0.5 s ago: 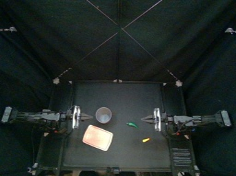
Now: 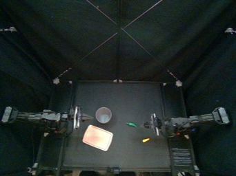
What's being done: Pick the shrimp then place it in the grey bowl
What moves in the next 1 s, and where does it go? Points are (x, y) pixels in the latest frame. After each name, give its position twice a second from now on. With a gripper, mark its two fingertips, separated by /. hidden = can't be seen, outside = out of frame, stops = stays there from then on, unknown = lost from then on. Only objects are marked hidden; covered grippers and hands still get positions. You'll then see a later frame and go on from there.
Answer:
right gripper: (140, 126)/(140, 127) (141, 132)/(142, 133) (140, 132)/(143, 136)

